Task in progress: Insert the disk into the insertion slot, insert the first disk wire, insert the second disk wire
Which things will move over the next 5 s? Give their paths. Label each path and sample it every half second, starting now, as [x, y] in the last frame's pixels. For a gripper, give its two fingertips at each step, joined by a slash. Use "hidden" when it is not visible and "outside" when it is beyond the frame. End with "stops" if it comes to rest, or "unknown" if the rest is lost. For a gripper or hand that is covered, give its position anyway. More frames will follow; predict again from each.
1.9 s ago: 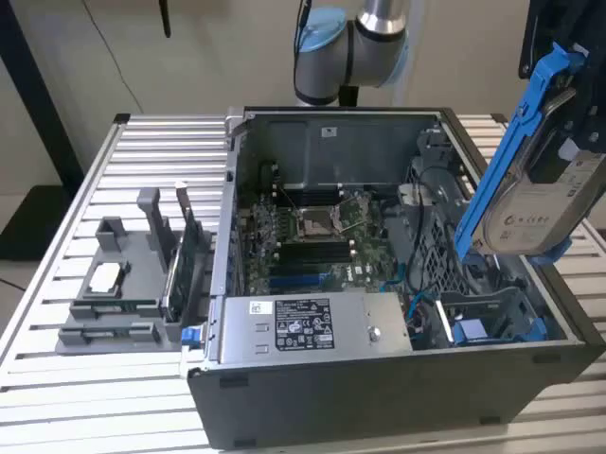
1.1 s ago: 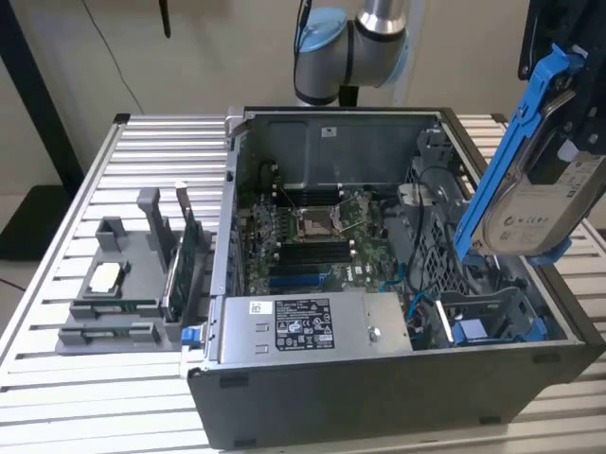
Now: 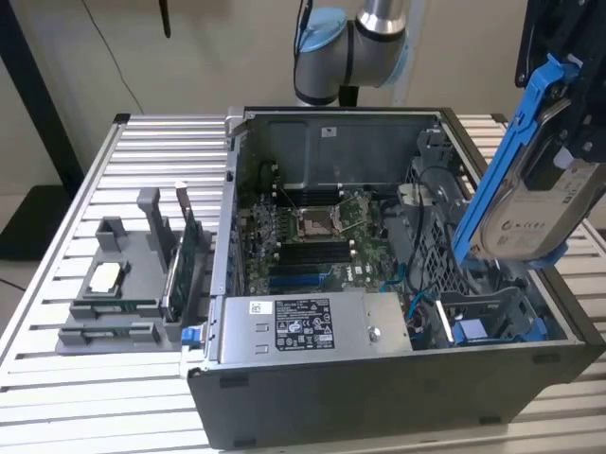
hard disk in blue caddy: [544, 173] [542, 178] [540, 181] [540, 183] [538, 185] [537, 188] [535, 193] [532, 199] [528, 207] [526, 211] [525, 214]
black Robotiq gripper: [535, 176]/[539, 187] [532, 181]/[536, 193] [531, 184]/[535, 196] [530, 184]/[534, 196] [529, 187]/[532, 199] [527, 190]/[531, 201] [524, 195]/[528, 206] [521, 201]/[525, 212] [516, 209]/[520, 220] [514, 213]/[518, 224] [513, 216]/[516, 227]

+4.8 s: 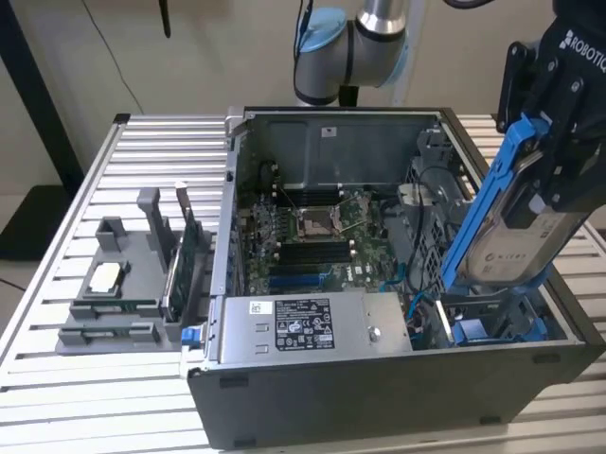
hard disk in blue caddy: [526, 213] [524, 216] [522, 220] [522, 224] [522, 226] [521, 227] [520, 229] [520, 231] [519, 234] [518, 237] [516, 242]
black Robotiq gripper: [513, 215]/[517, 226] [511, 218]/[515, 229] [510, 221]/[514, 233] [509, 225]/[513, 236] [509, 226]/[513, 237] [509, 227]/[513, 239] [508, 229]/[512, 240] [507, 231]/[511, 243] [506, 234]/[510, 245] [505, 236]/[509, 248] [504, 241]/[508, 253]

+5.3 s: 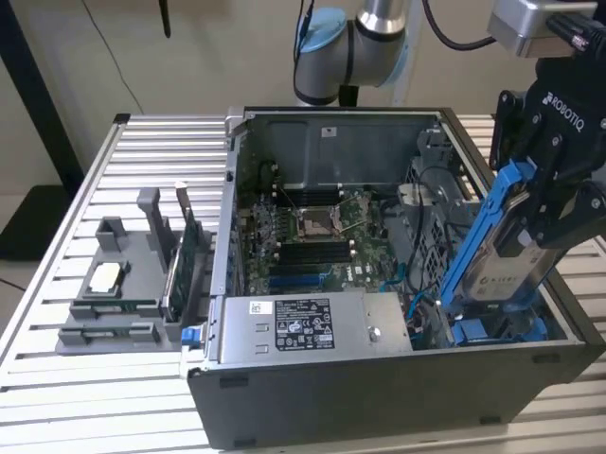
hard disk in blue caddy: [517, 245] [517, 249] [516, 253] [515, 256] [512, 261] [509, 266] [506, 272] [505, 273] [501, 280] [485, 311] [479, 323]
black Robotiq gripper: [505, 243]/[508, 254] [505, 246]/[509, 258] [505, 250]/[509, 261] [504, 253]/[508, 265] [500, 259]/[504, 270] [496, 265]/[500, 277] [491, 272]/[495, 284] [490, 273]/[494, 285] [490, 271]/[495, 285] [485, 258]/[499, 285] [485, 251]/[502, 282]

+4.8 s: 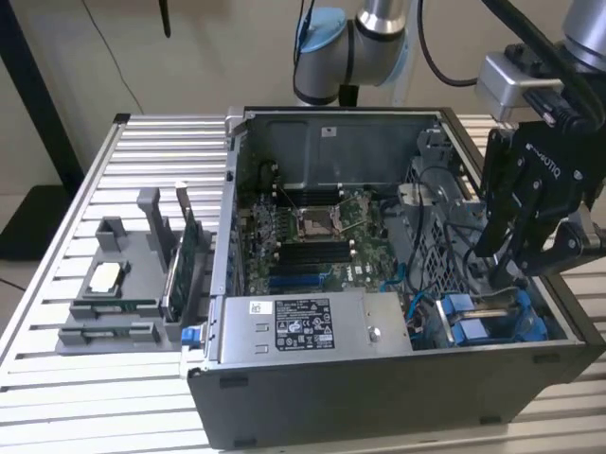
black Robotiq gripper: [484, 253]/[501, 284] [486, 250]/[503, 280] [485, 244]/[502, 275] [482, 237]/[498, 268] [479, 230]/[495, 258] [477, 224]/[492, 251] [478, 222]/[493, 249] [479, 220]/[493, 247] [479, 218]/[493, 245] [484, 220]/[499, 247] [487, 222]/[503, 250]

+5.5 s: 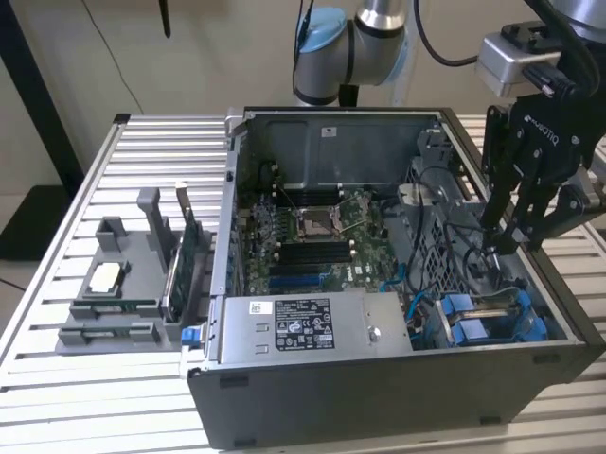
black Robotiq gripper: [489, 225]/[506, 253] [488, 227]/[505, 253] [487, 228]/[504, 253] [487, 229]/[502, 252] [486, 230]/[500, 251] [486, 231]/[498, 251] [488, 237]/[494, 249] [488, 240]/[493, 250] [488, 241]/[492, 251] stops

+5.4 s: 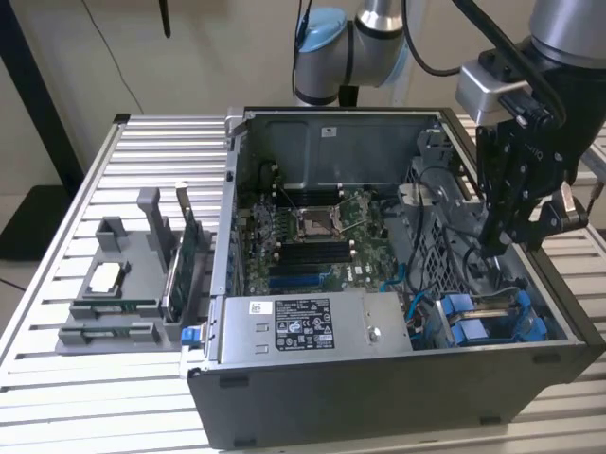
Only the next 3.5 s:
black Robotiq gripper: [486, 246]/[490, 255] [486, 249]/[490, 258] [486, 252]/[490, 261] [485, 253]/[490, 262] [485, 254]/[490, 264] [485, 256]/[490, 265] stops

